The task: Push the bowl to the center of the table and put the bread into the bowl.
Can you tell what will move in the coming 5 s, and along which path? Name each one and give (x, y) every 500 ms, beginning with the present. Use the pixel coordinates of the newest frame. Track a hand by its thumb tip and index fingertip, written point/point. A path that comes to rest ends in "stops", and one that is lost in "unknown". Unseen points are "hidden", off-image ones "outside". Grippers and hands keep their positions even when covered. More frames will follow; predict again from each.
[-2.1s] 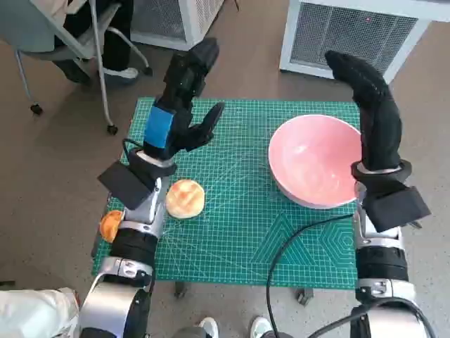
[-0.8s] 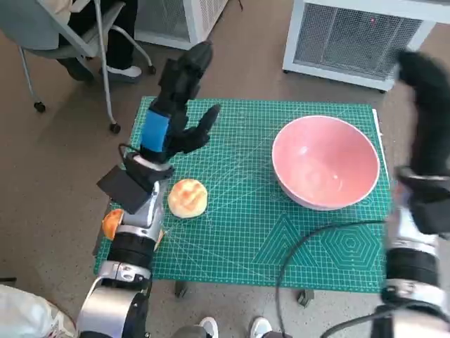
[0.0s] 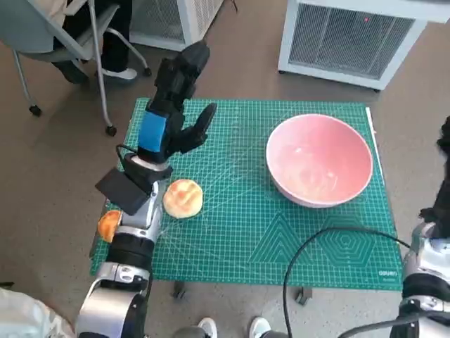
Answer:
pink bowl: (321, 161) (321, 161) (321, 161) (306, 162) (291, 163) (277, 164) (269, 165) stops
left robot hand: (214, 104)/(206, 43) (210, 105)/(201, 44) (205, 105)/(195, 44) (200, 108)/(191, 48) (195, 111)/(186, 52) (191, 111)/(181, 54) (180, 113)/(170, 56) (146, 126)/(146, 68) (102, 150)/(117, 88) (94, 189)/(118, 126) (99, 230)/(137, 169)
right robot hand: (449, 141)/(447, 121) (448, 149)/(416, 137) (414, 134)/(385, 127) (394, 123)/(366, 119) (374, 113)/(347, 110) (357, 106)/(330, 106) (348, 104)/(321, 104) (359, 85)/(320, 76) (364, 73)/(309, 47) (352, 88)/(294, 54) (353, 92)/(292, 55)

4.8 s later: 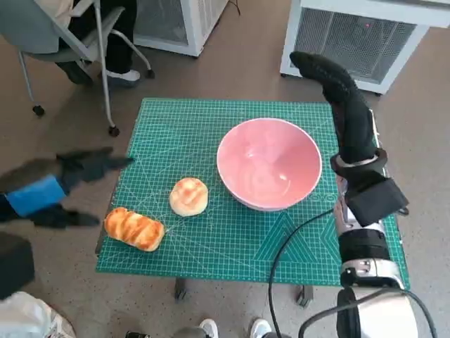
long ridged bread loaf: (131, 230) (131, 230) (131, 230) (131, 230) (133, 230) (132, 225) (127, 212) (128, 173) (175, 127) (227, 127) (252, 142)
left robot hand: (98, 222)/(133, 161) (101, 241)/(143, 182) (112, 254)/(155, 196) (127, 258)/(166, 204) (132, 254)/(169, 207) (134, 246)/(167, 207) (133, 232)/(160, 202) (135, 196)/(162, 162) (178, 151)/(210, 117) (227, 148)/(260, 121) (248, 155)/(285, 126)
right robot hand: (353, 92)/(292, 56) (353, 92)/(293, 55) (355, 92)/(294, 55) (357, 92)/(295, 55) (360, 93)/(297, 56) (363, 93)/(299, 57) (368, 94)/(302, 56) (371, 94)/(305, 56) (373, 95)/(308, 57) (377, 94)/(312, 57) (383, 96)/(318, 57)

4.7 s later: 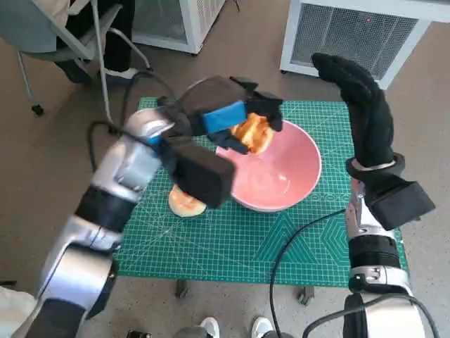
long ridged bread loaf: (247, 131) (255, 149) (263, 166) (269, 177) stops
left robot hand: (247, 151)/(279, 127) (248, 157)/(289, 124) (250, 164)/(300, 122) (238, 169)/(291, 119) (207, 174)/(254, 118) (182, 180)/(225, 121) (182, 192)/(222, 139) (182, 203)/(220, 158) (182, 213)/(218, 174) (184, 212)/(219, 180) (179, 206)/(210, 183)
right robot hand: (379, 94)/(314, 56) (386, 97)/(321, 58) (393, 101)/(328, 60) (397, 103)/(331, 61) (398, 104)/(331, 62) (398, 104)/(330, 63) stops

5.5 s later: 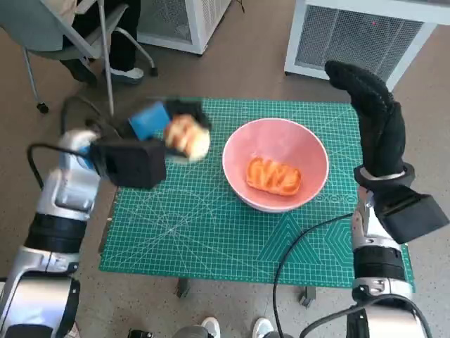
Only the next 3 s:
round bread bun: (187, 138) (231, 105) (246, 122) (261, 138) (272, 148) (279, 153) (281, 154)
left robot hand: (186, 156)/(210, 127) (231, 127)/(255, 94) (239, 142)/(272, 105) (247, 156)/(288, 115) (254, 140)/(285, 88) (261, 104)/(267, 37) (253, 93)/(254, 24)
right robot hand: (397, 104)/(327, 64) (393, 103)/(324, 64) (394, 103)/(326, 63) (396, 102)/(327, 63) (402, 99)/(332, 59) (410, 95)/(339, 53) (419, 84)/(344, 39)

